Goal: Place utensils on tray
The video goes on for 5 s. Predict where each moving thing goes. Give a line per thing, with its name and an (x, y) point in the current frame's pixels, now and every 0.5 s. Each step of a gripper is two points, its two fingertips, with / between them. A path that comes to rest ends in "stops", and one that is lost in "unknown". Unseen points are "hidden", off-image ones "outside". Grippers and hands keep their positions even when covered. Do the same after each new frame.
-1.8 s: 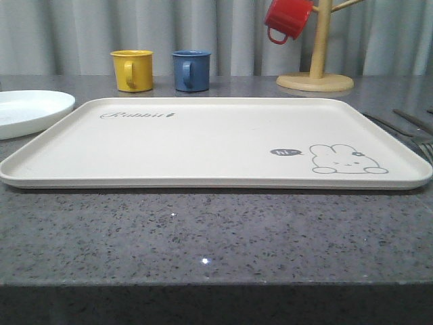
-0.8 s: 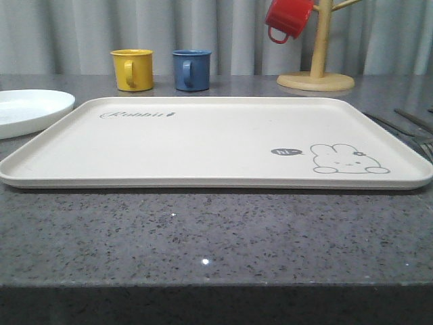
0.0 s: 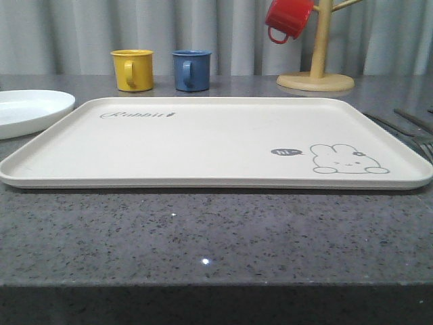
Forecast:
white plate: (8, 114) (8, 114) (8, 114) (8, 114) (10, 113) (11, 113) (6, 95) (52, 79) (107, 97) (140, 131) (147, 139)
robot's left gripper: outside outside outside outside outside outside outside outside (79, 94)/(79, 94) (81, 110)/(98, 108) (76, 37)/(96, 39)

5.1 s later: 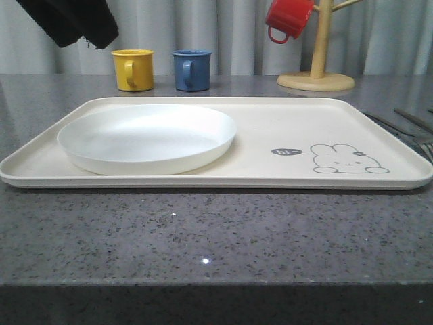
metal fork: (406, 134) (406, 134) (406, 134) (406, 134) (406, 134) (407, 134) (410, 133) (388, 119) (326, 89) (287, 134) (282, 138)
robot's left gripper: (80, 25)/(100, 30) outside outside stops
robot's right gripper: outside outside outside outside outside (411, 121)/outside (413, 133)/(427, 132) (425, 111)/(432, 111) (327, 78)/(333, 78) (286, 123)/(292, 124) (274, 127)/(289, 129)

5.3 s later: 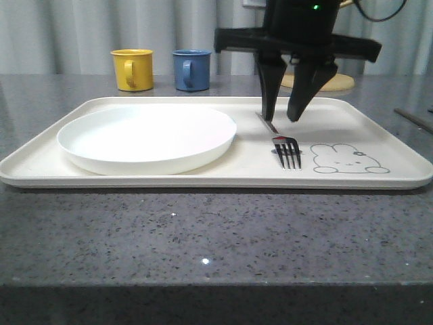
metal chopsticks: (427, 127) (427, 127) (427, 127) (388, 114) (349, 101) (318, 120) (307, 139) stops
metal spoon: (431, 112) (431, 112) (431, 112) (431, 112) (431, 112) (431, 112) (431, 112) (431, 112) (431, 112) (431, 112) (431, 100)
robot's right gripper: (274, 115)/(299, 116) (429, 46)/outside outside outside (402, 98)/(415, 100) (315, 124)/(327, 128) (314, 133)/(336, 139) (427, 53)/outside outside outside outside

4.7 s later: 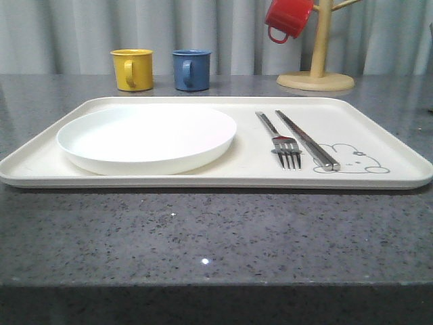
metal spoon: (431, 112) (428, 92) (357, 106) (356, 117) (354, 128) (353, 139) stops
robot's right gripper: outside outside (362, 98)/(368, 99) (348, 127)/(364, 131) (359, 45)/(385, 49) outside outside outside outside stops

